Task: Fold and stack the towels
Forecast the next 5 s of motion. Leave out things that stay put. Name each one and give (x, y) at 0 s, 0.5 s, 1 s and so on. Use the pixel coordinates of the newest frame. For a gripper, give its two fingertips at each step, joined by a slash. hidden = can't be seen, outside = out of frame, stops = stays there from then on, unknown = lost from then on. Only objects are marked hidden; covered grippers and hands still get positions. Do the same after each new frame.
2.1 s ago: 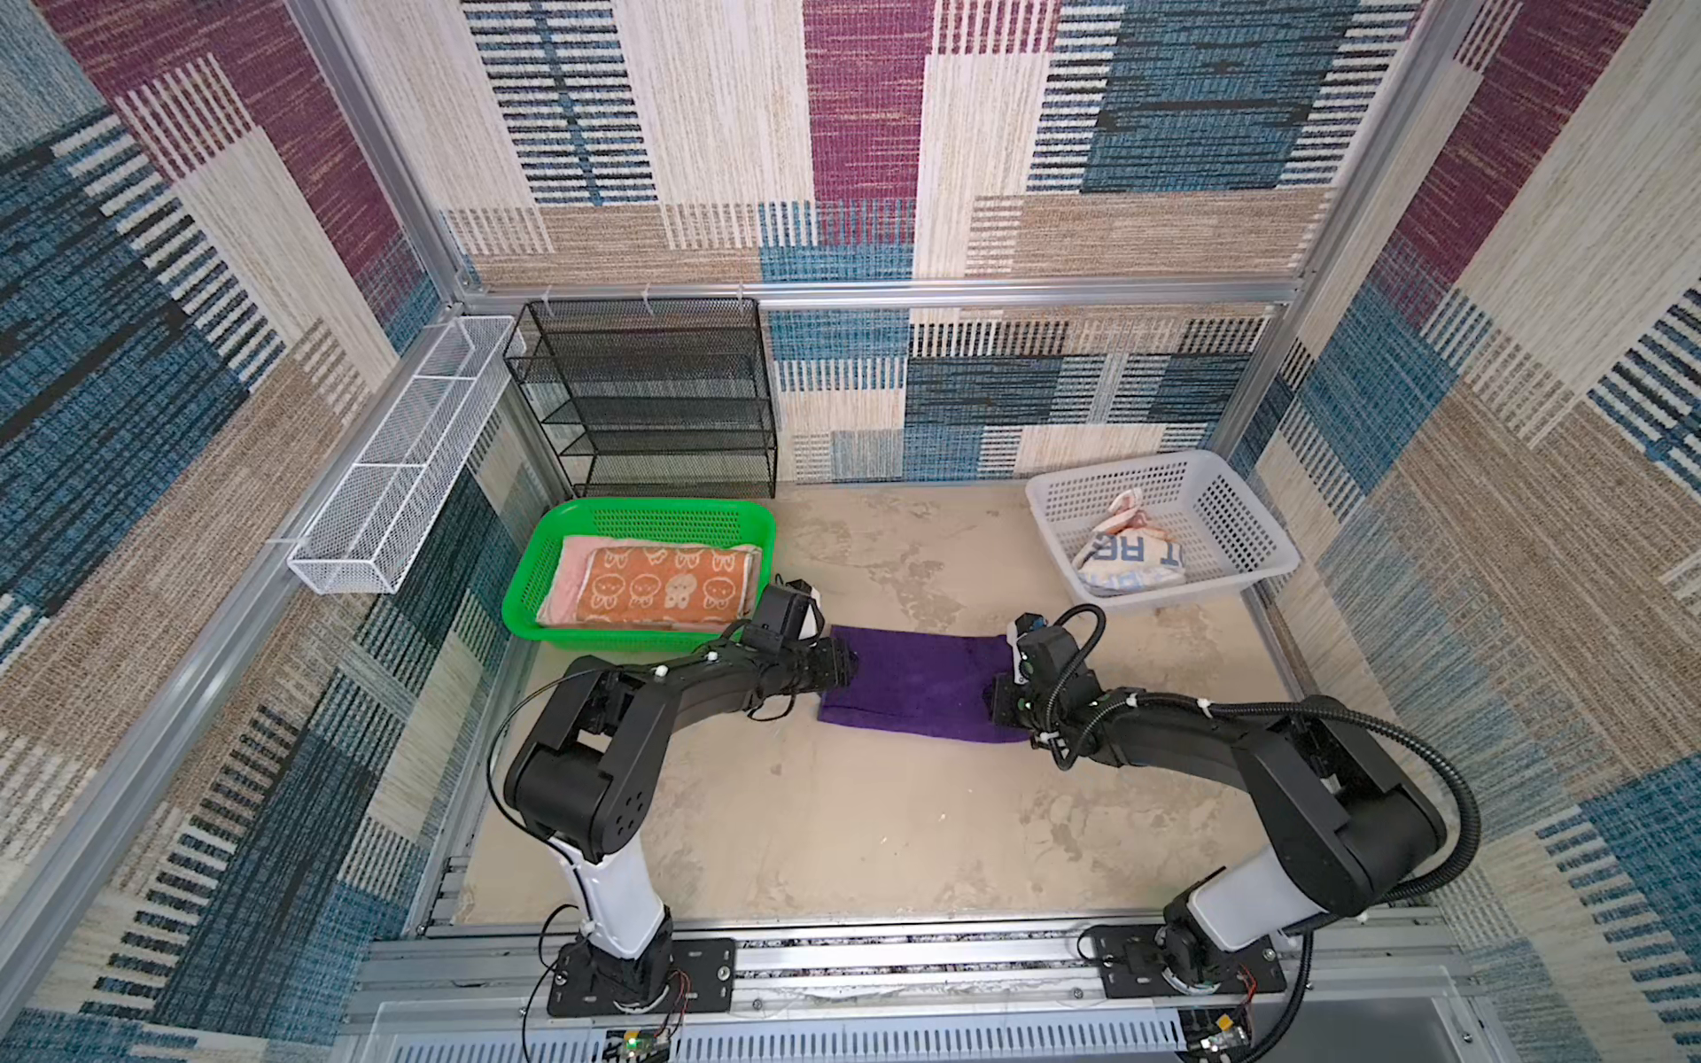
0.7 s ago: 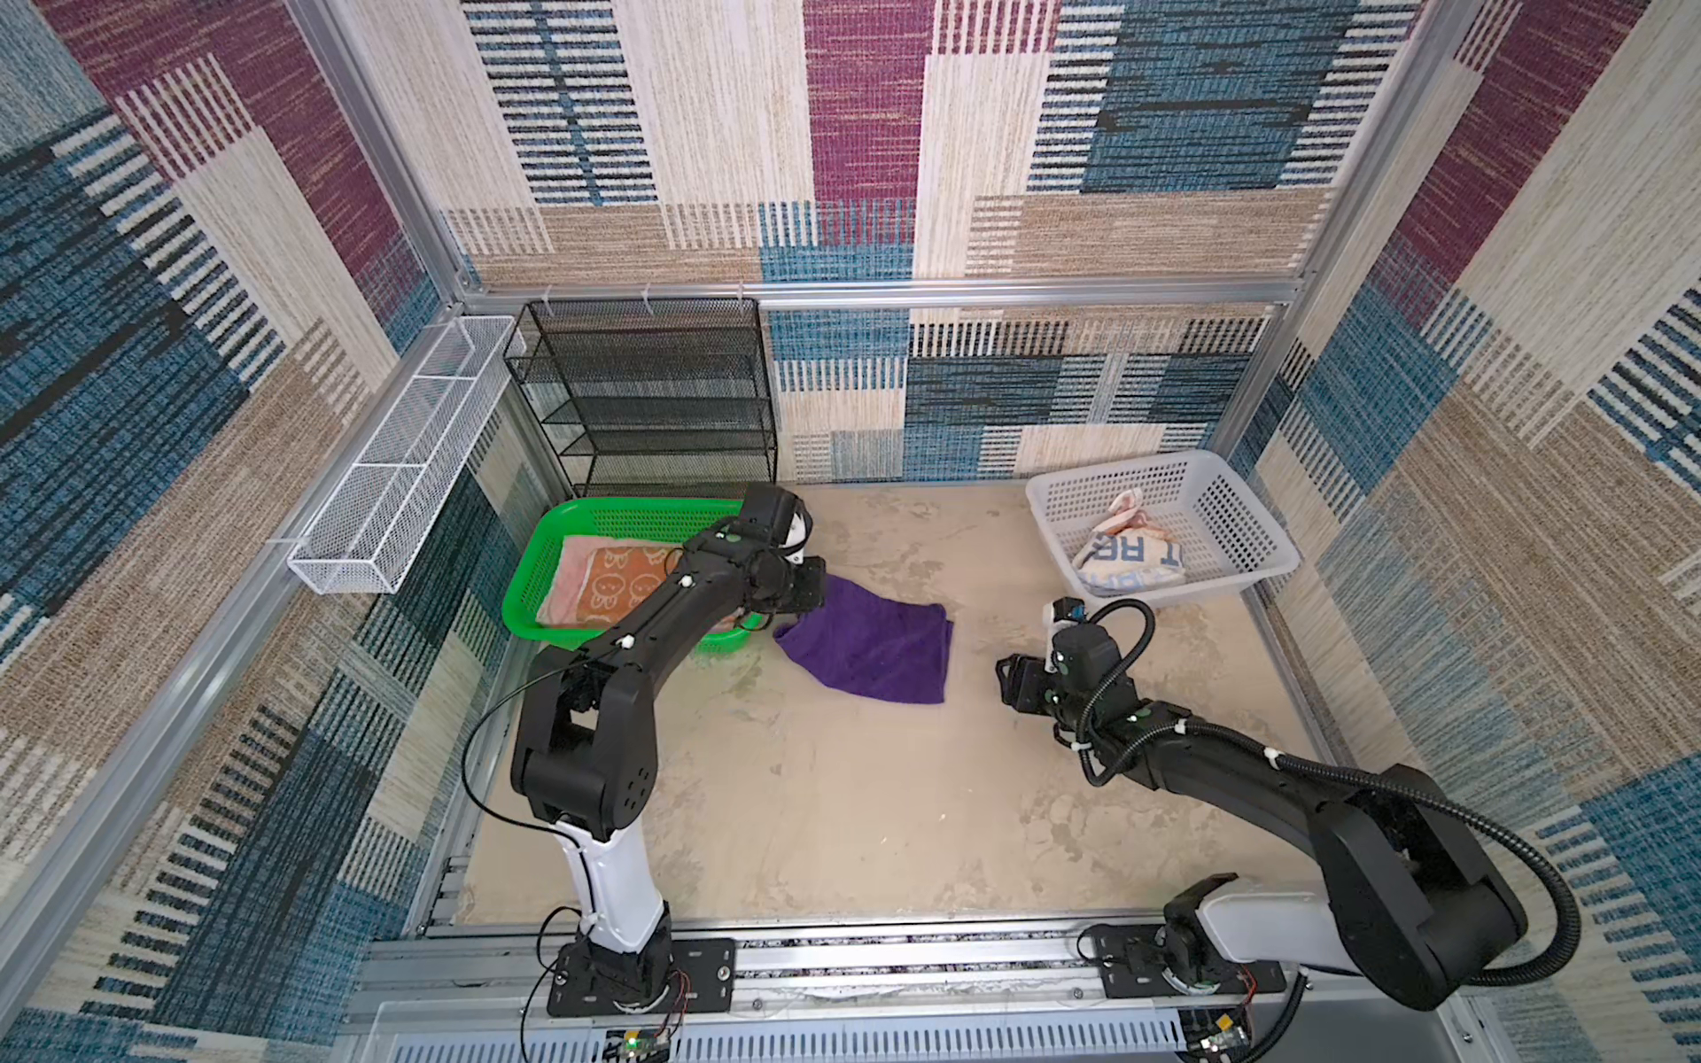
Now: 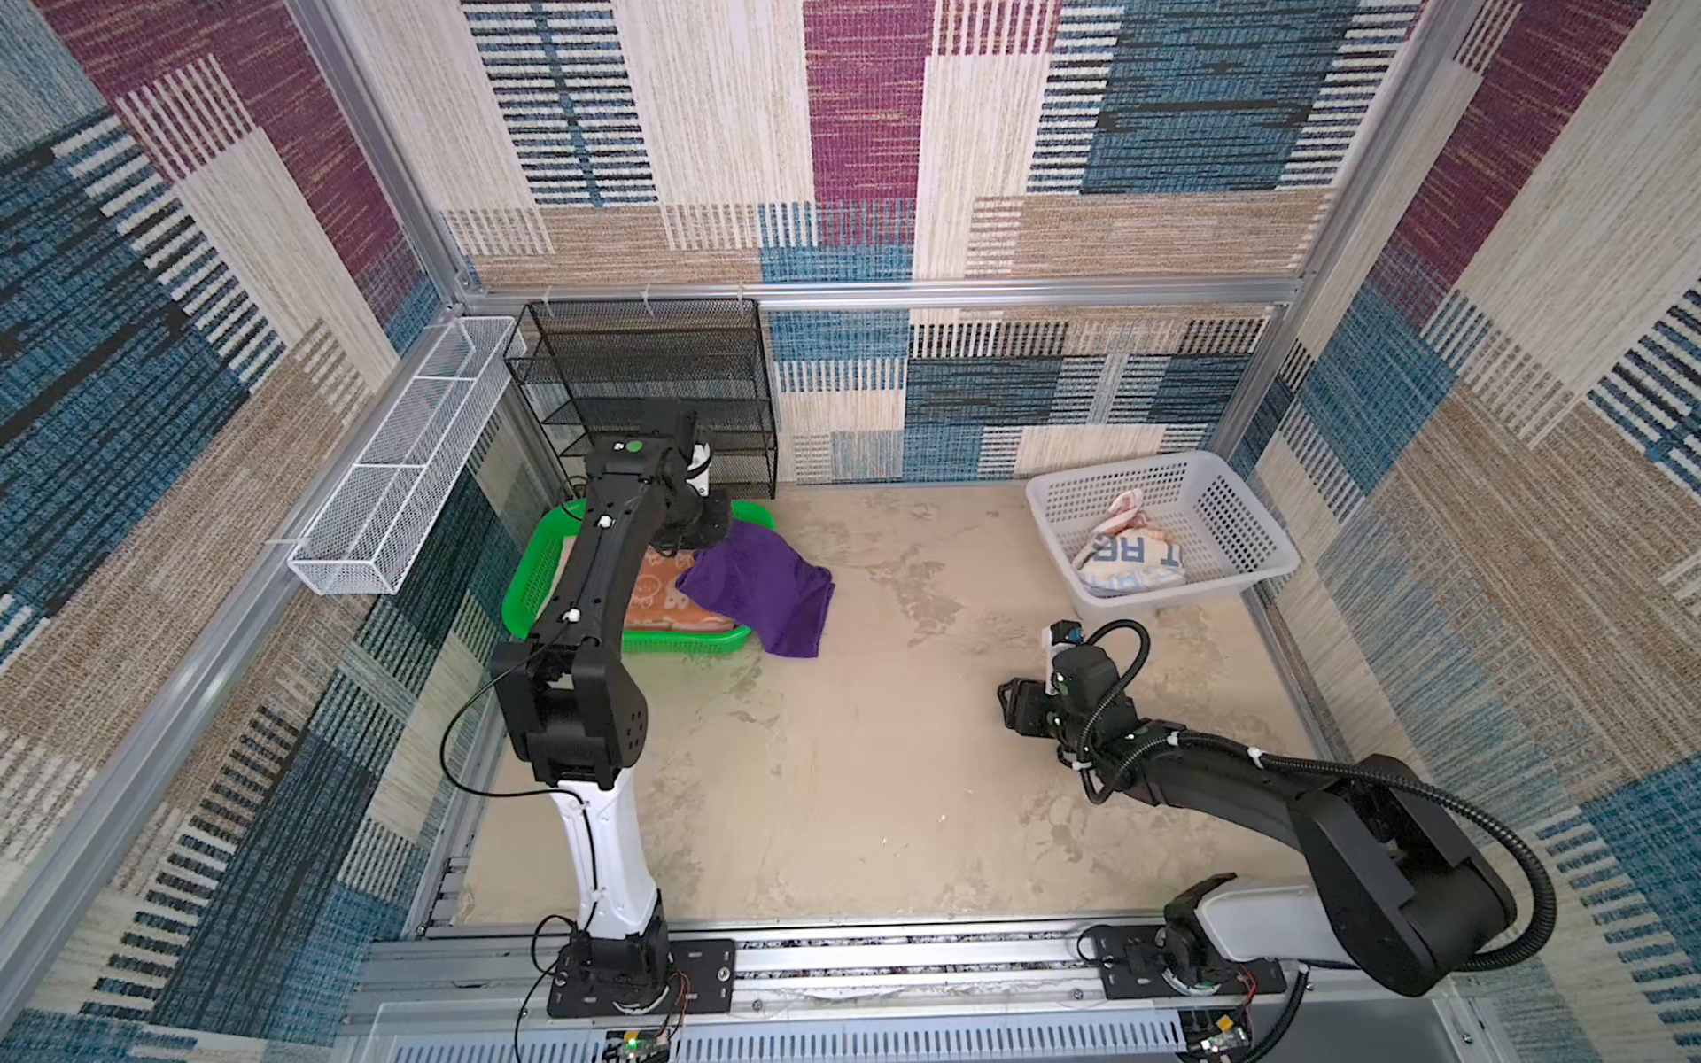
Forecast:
purple towel: (760, 585) (712, 582) (695, 585) (678, 588) stops
rabbit lettering towel: (1127, 547) (1127, 547) (1127, 547) (1127, 547) (1127, 547) (1127, 547) (1127, 547) (1127, 547) (1127, 552) (1131, 544) (1098, 495)
robot's left gripper: (710, 539)/(715, 539) (635, 549)/(639, 549) (606, 554)/(610, 555) (579, 556)/(610, 562) (611, 545)/(650, 550) (721, 551)/(760, 553) (820, 616)/(880, 623) (857, 653)/(912, 666) (842, 650)/(901, 662) (828, 641)/(890, 655) (813, 640)/(876, 653)
robot's right gripper: (1000, 690)/(1038, 694) (998, 701)/(1035, 706) (991, 698)/(1027, 702) (986, 695)/(1022, 700) (980, 691)/(1020, 695) (975, 654)/(1033, 656) (1017, 554)/(1081, 566) (1082, 526)/(1140, 552) (1099, 551)/(1121, 563) (1138, 513)/(1141, 514) (1116, 432)/(1119, 432)

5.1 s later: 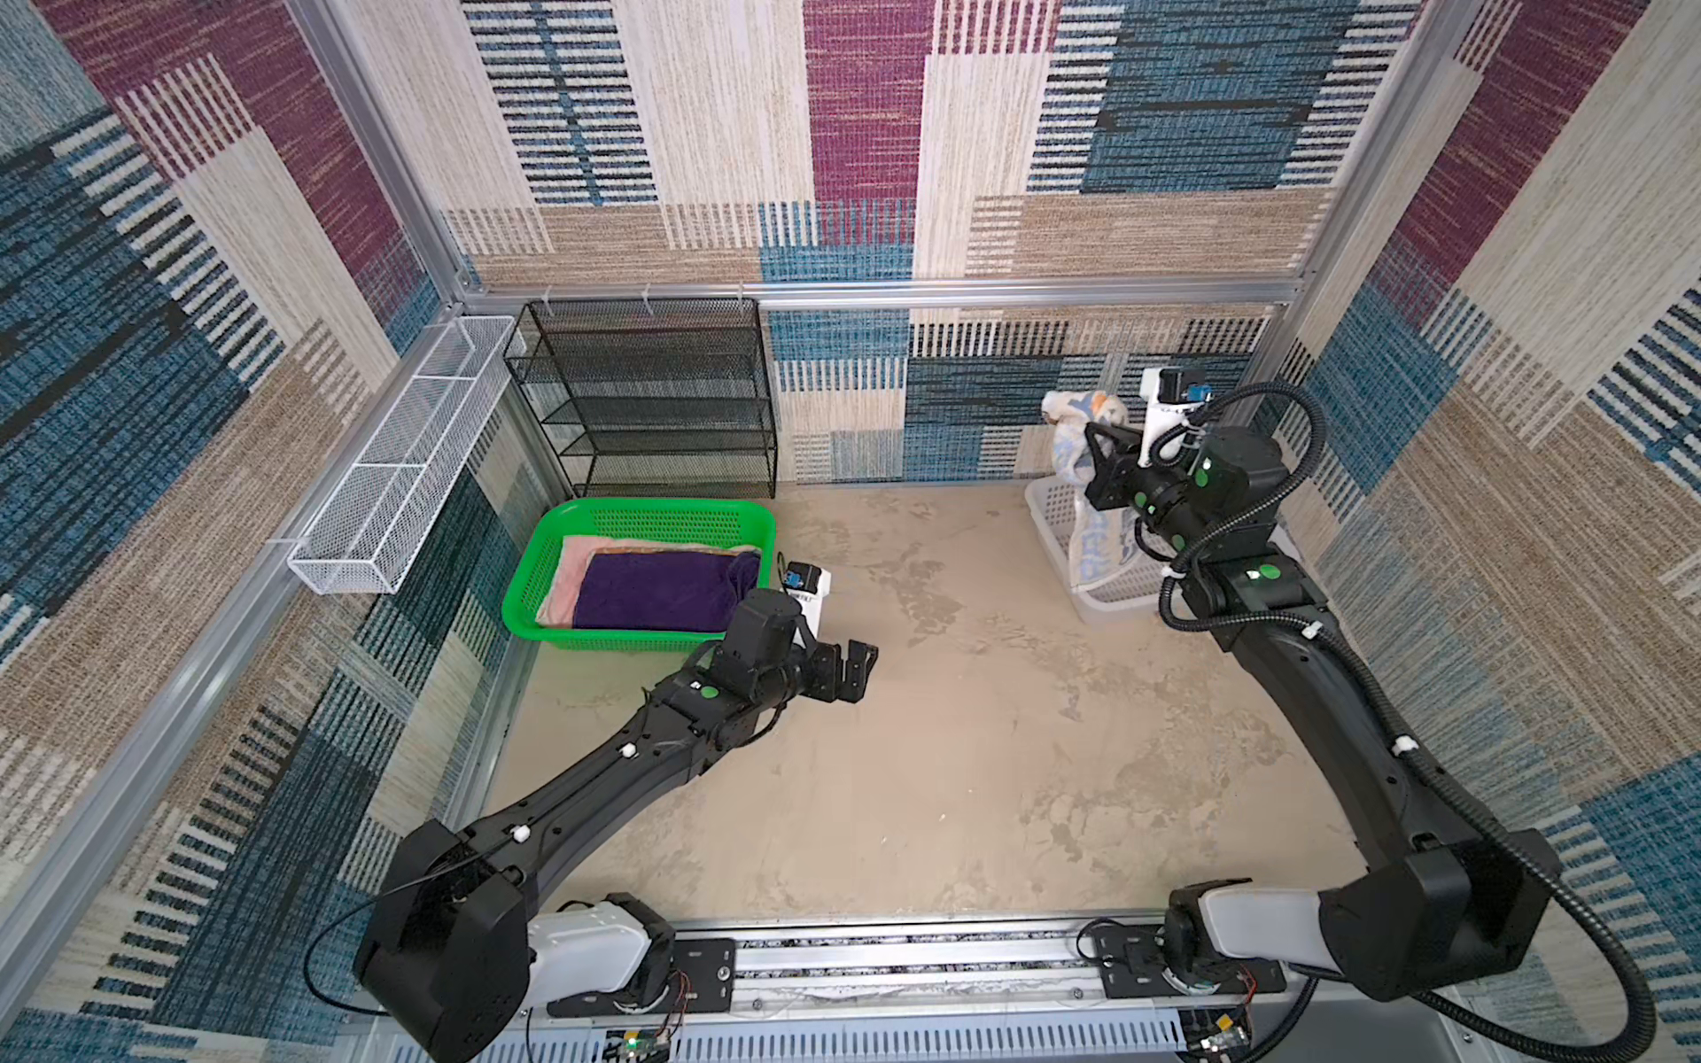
rabbit lettering towel: (1090, 484) (946, 569) (906, 651) (993, 660) (1004, 651) (1004, 648) (1002, 647) (982, 635) (948, 637) (958, 648) (971, 660)
robot's left gripper: (812, 639)/(876, 653) (788, 641)/(854, 654) (744, 637)/(816, 649) (756, 641)/(826, 653) (772, 649)/(840, 662) (807, 646)/(870, 662) (822, 651)/(882, 669) (840, 653)/(898, 677) (887, 653)/(939, 684) (908, 617)/(957, 651) (907, 634)/(953, 667)
robot's right gripper: (1090, 427)/(1093, 427) (937, 527)/(938, 526) (909, 609)/(910, 608) (983, 594)/(1016, 587) (1008, 613)/(1057, 607) (1022, 711)/(1059, 715) (1020, 726)/(1043, 728) (1000, 672)/(1001, 672) (961, 636)/(961, 636) (962, 597)/(962, 596) (970, 572)/(970, 572)

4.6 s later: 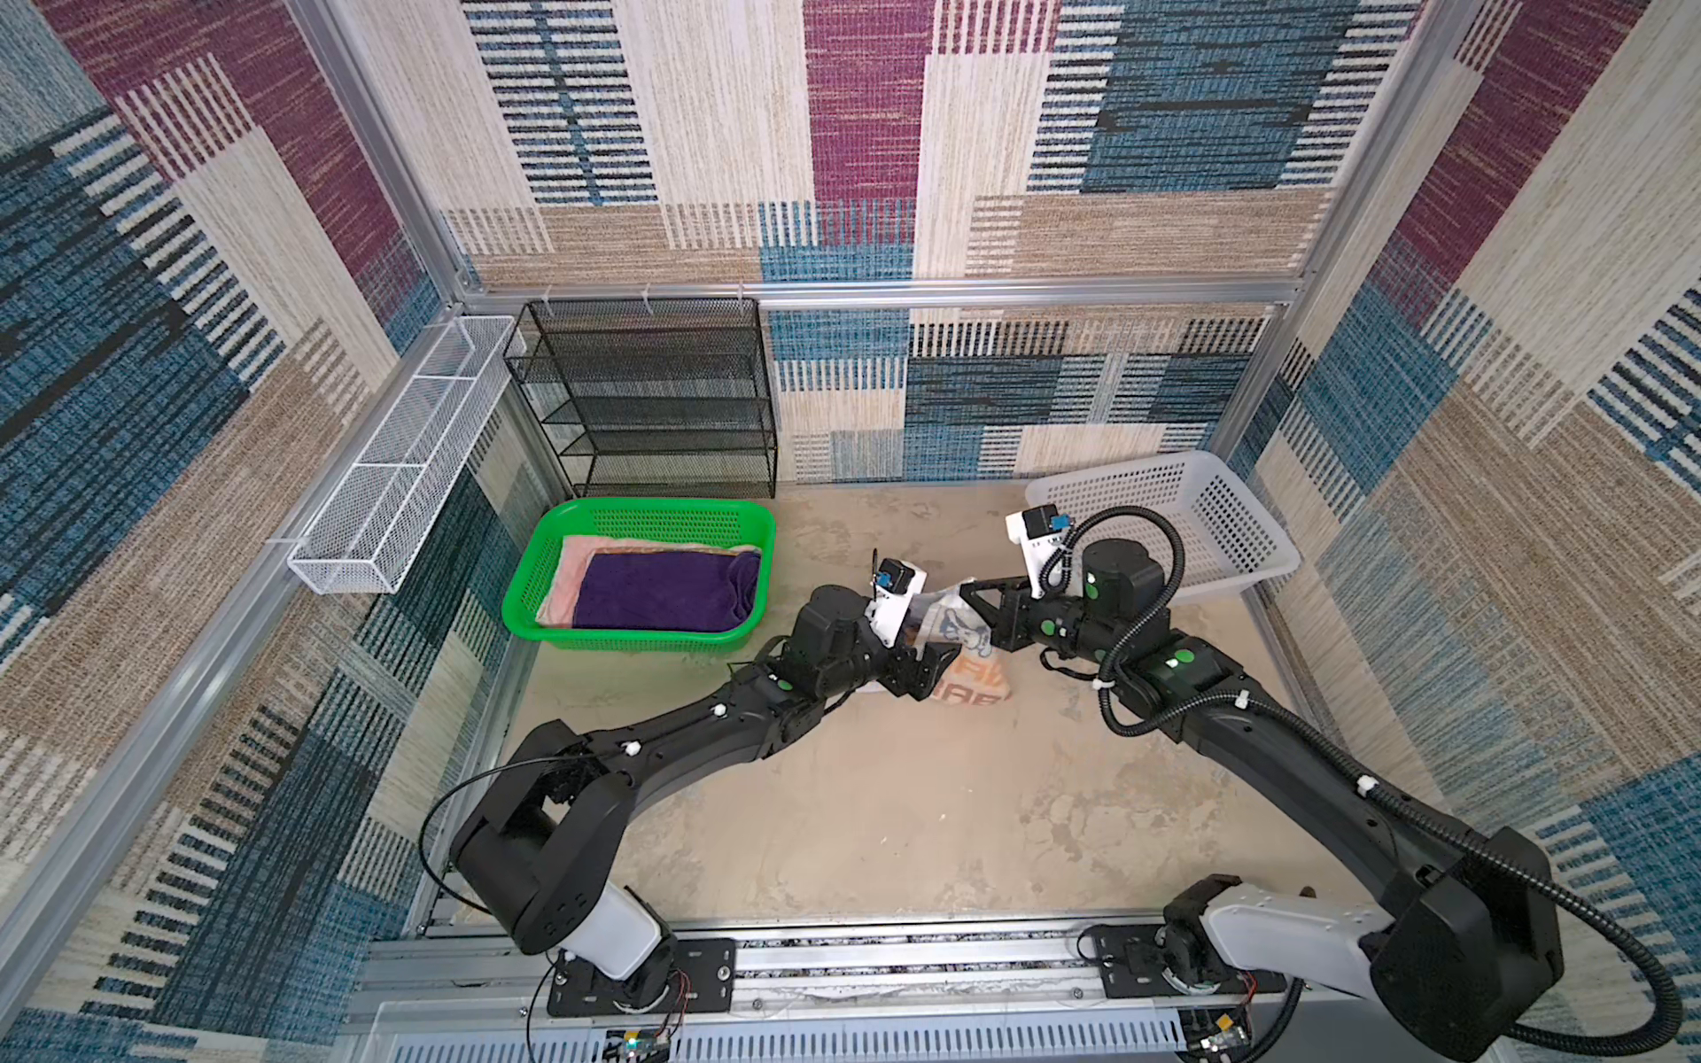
rabbit lettering towel: (962, 651) (973, 662) (968, 677) (978, 682) (980, 683) (976, 683) (972, 683) (970, 683) (953, 685) (936, 681) (930, 684)
robot's left gripper: (910, 614)/(958, 648) (907, 641)/(952, 673) (900, 644)/(943, 672) (914, 640)/(953, 664) (929, 648)/(964, 667) (931, 653)/(967, 670) (941, 649)/(974, 666) (953, 659)/(970, 668) (956, 664)/(958, 665) (921, 622)/(923, 624) (884, 669)/(886, 671)
robot's right gripper: (961, 590)/(962, 590) (971, 570)/(972, 570) (997, 599)/(998, 599) (1071, 640)/(1076, 641) (1057, 633)/(1113, 641) (1042, 637)/(1097, 641) (1036, 648)/(1091, 651) (1034, 652)/(1089, 655) (1031, 654)/(1086, 657) (994, 628)/(1044, 616) (966, 637)/(1000, 627)

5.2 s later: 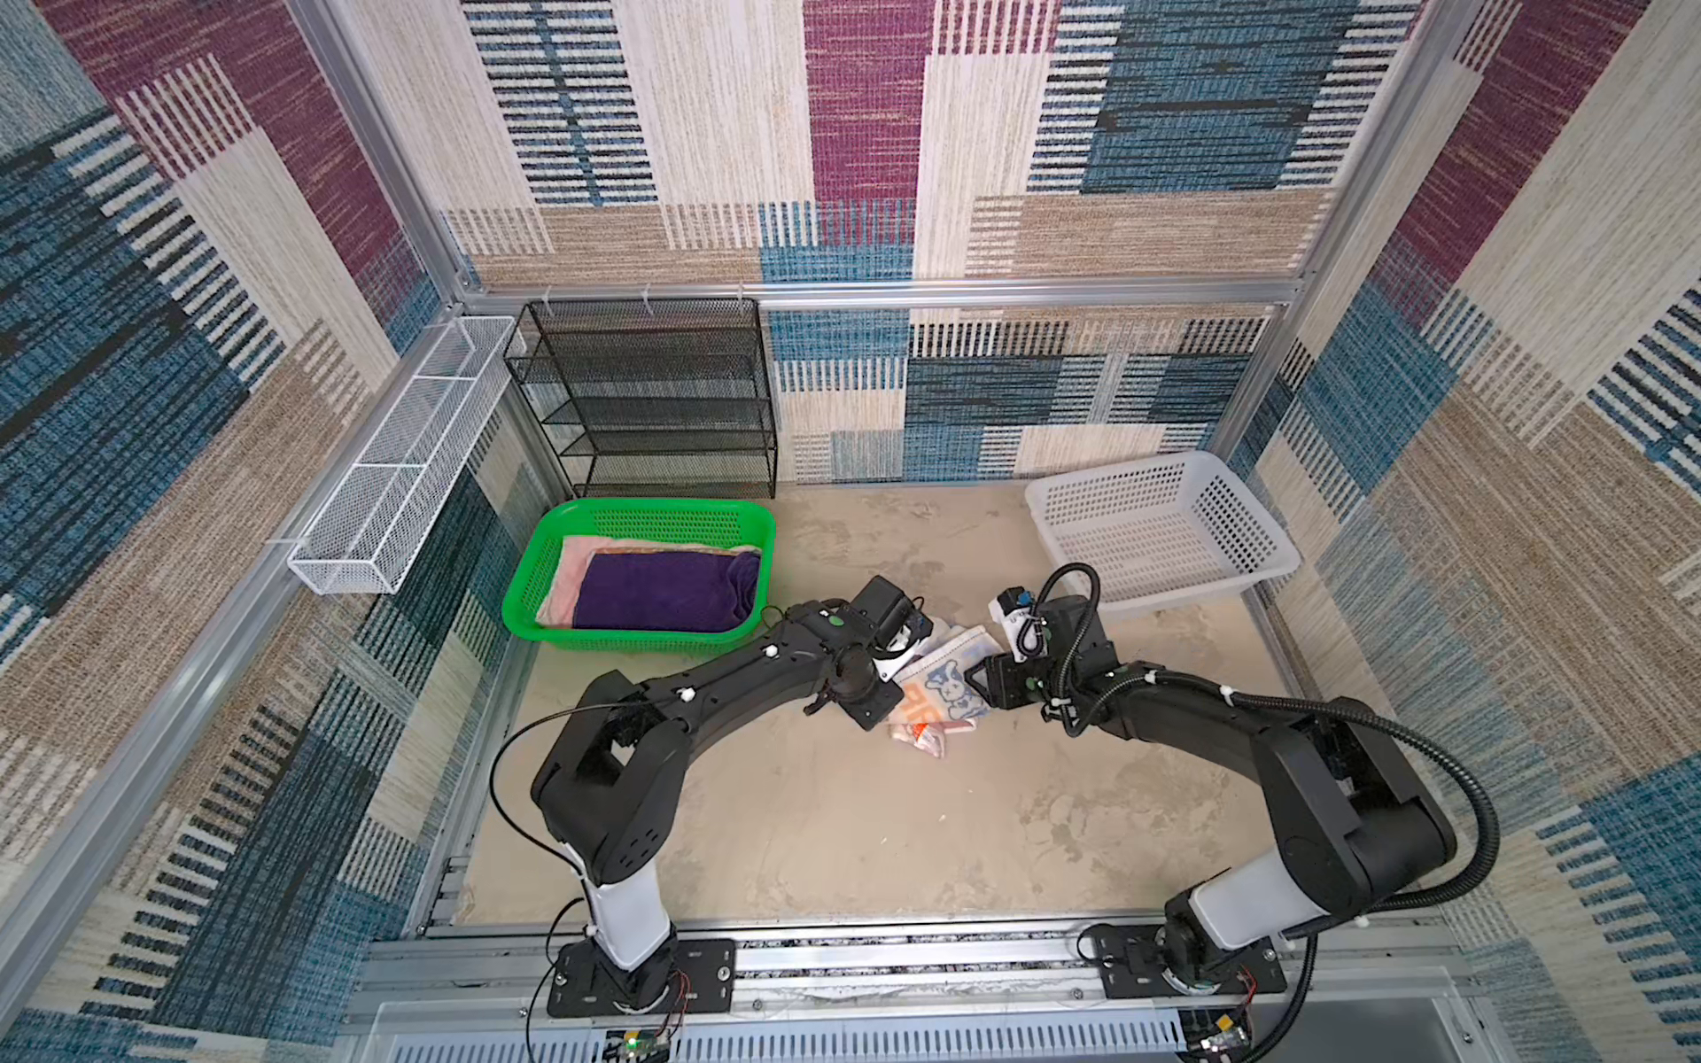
rabbit lettering towel: (928, 686) (924, 692) (921, 685) (920, 672) (920, 653) (924, 624) (947, 557) (954, 627) (941, 649) (909, 640) (906, 643)
robot's left gripper: (871, 699)/(873, 702) (842, 672)/(844, 674) (843, 653)/(846, 654) (846, 654)/(848, 656) (847, 653)/(849, 655) (860, 552)/(863, 554) (853, 487)/(856, 490) (833, 535)/(836, 538) (839, 521)/(842, 523) (822, 502)/(825, 503) (832, 541)/(834, 542)
robot's right gripper: (966, 675)/(990, 670) (948, 730)/(967, 726) (971, 640)/(1011, 630) (967, 670)/(993, 666) (979, 665)/(980, 665) (1025, 544)/(1027, 544) (1074, 467)/(1076, 466) (1112, 502)/(1114, 500) (1076, 475)/(1078, 474) (1006, 490)/(1008, 490) (984, 521)/(985, 521)

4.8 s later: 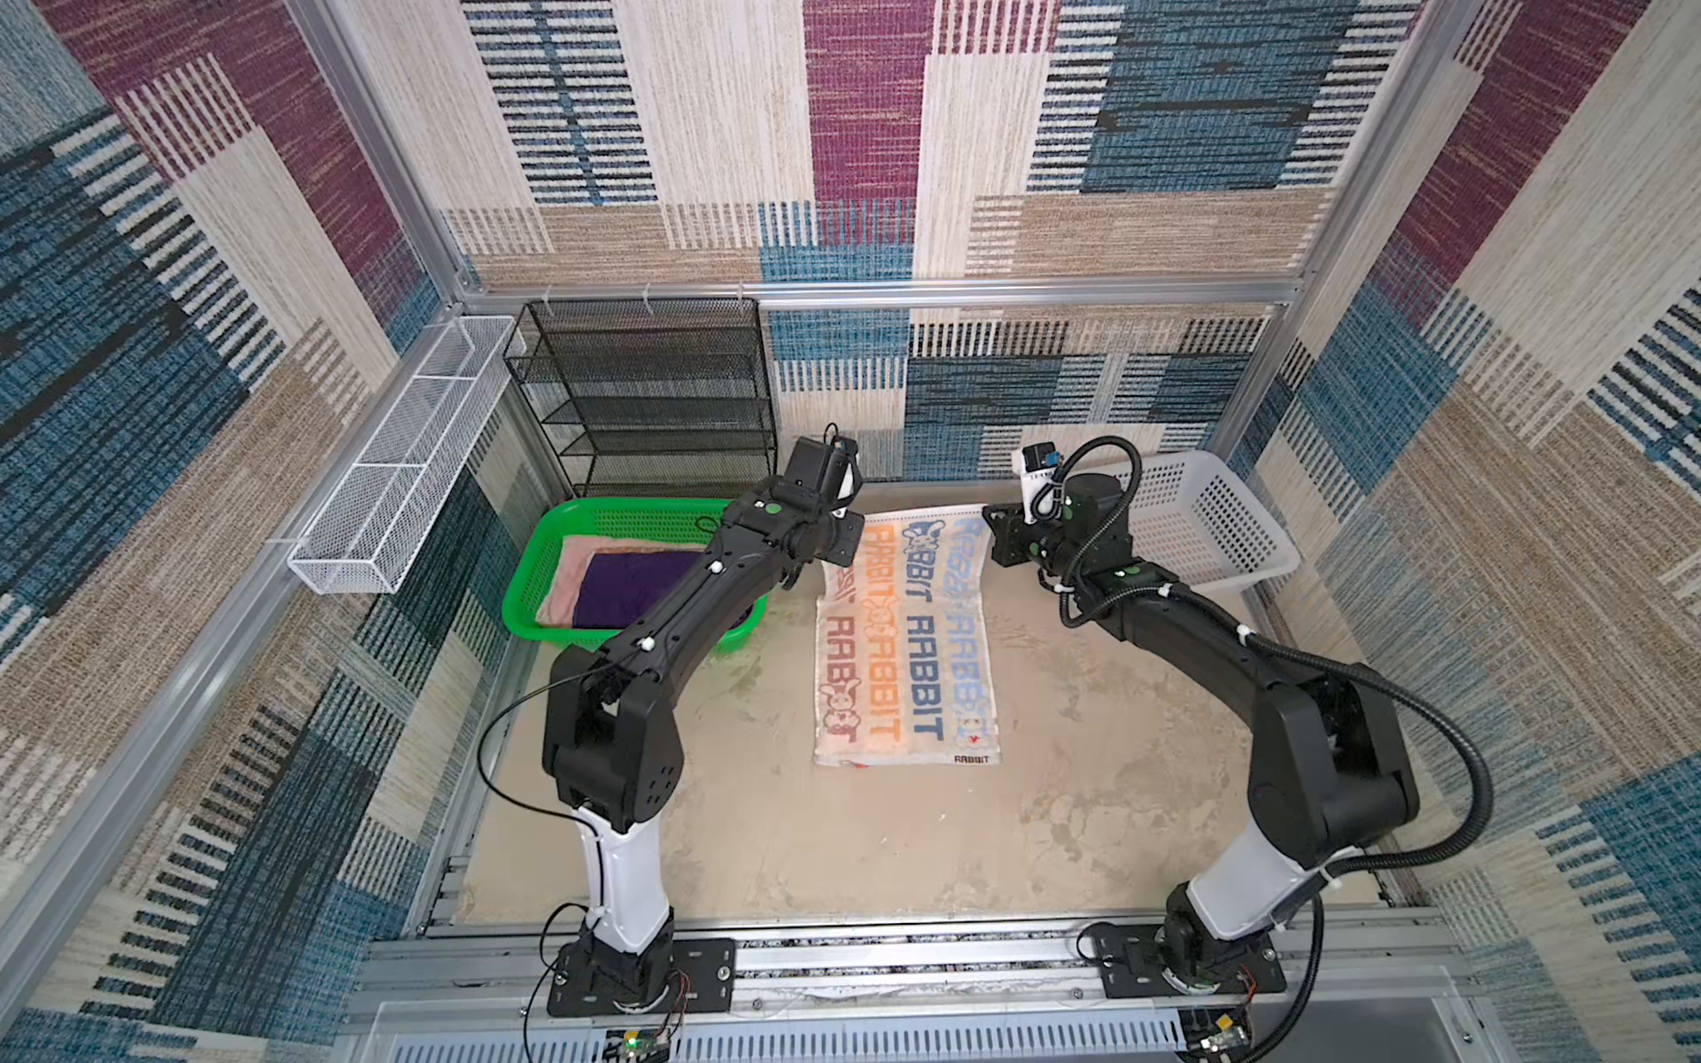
rabbit lettering towel: (906, 640) (906, 646) (906, 656) (907, 681) (909, 689) (907, 693) stops
robot's left gripper: (831, 528)/(833, 529) (831, 534)/(834, 534) (839, 551)/(841, 553) (839, 616)/(842, 618) (842, 682)/(845, 684) (845, 729)/(848, 731) (831, 744)/(850, 757) (817, 721)/(871, 755) (798, 635)/(857, 648) (804, 619)/(855, 627) (807, 629)/(838, 629)
robot's right gripper: (990, 509)/(992, 508) (988, 523)/(989, 523) (999, 552)/(1000, 552) (1009, 634)/(1010, 634) (1004, 711)/(1005, 711) (1001, 748)/(1005, 748) (999, 734)/(1022, 734) (995, 696)/(1028, 697) (982, 637)/(1013, 641) (977, 625)/(991, 627) (984, 625)/(984, 625)

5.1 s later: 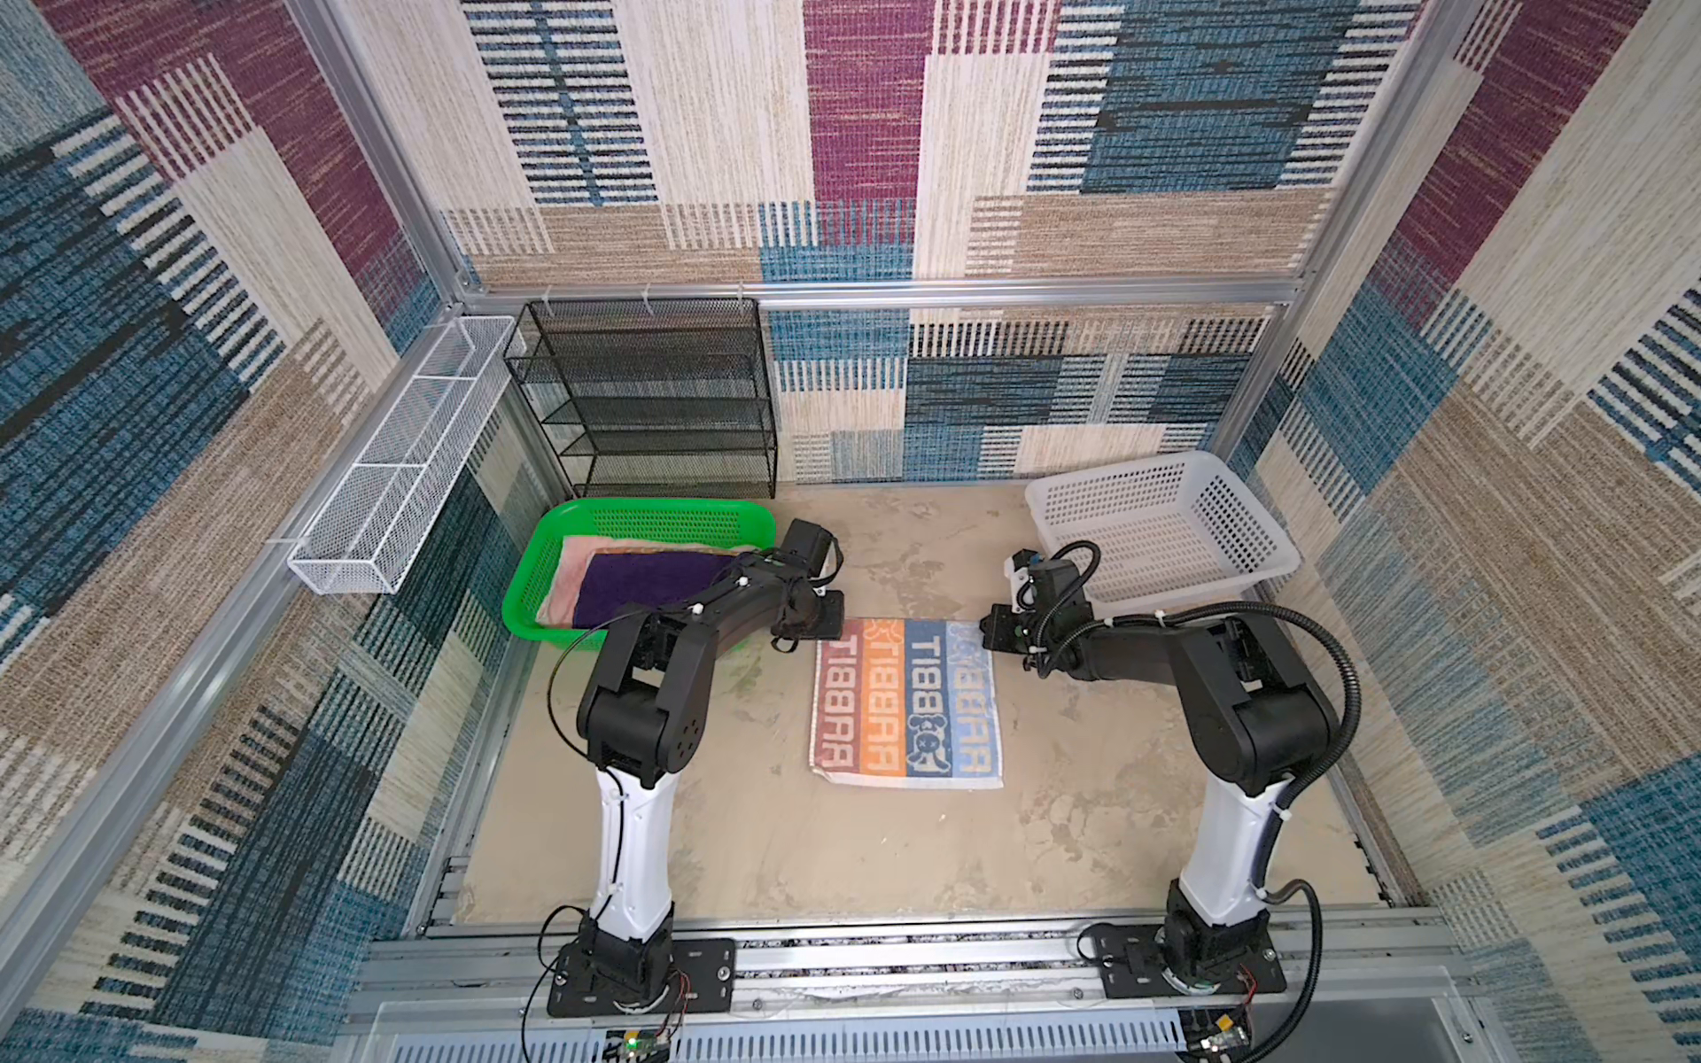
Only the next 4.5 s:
rabbit lettering towel: (906, 704) (906, 688) (906, 648) (904, 662) (906, 685) (906, 692) (906, 696) (906, 696) (909, 698) (882, 647)
robot's left gripper: (814, 628)/(840, 628) (837, 625)/(840, 625) (839, 571)/(842, 571) (830, 608)/(833, 608) (830, 678)/(833, 679) (796, 684)/(855, 693) (794, 690)/(852, 691) (810, 687)/(860, 686) (853, 698)/(858, 698) (843, 632)/(847, 632)
robot's right gripper: (982, 624)/(984, 624) (982, 622)/(983, 622) (992, 573)/(993, 573) (1003, 615)/(1004, 615) (998, 693)/(999, 693) (999, 689)/(1018, 687) (978, 674)/(998, 671) (961, 694)/(977, 696) (959, 691)/(974, 692) (969, 662)/(1018, 662)

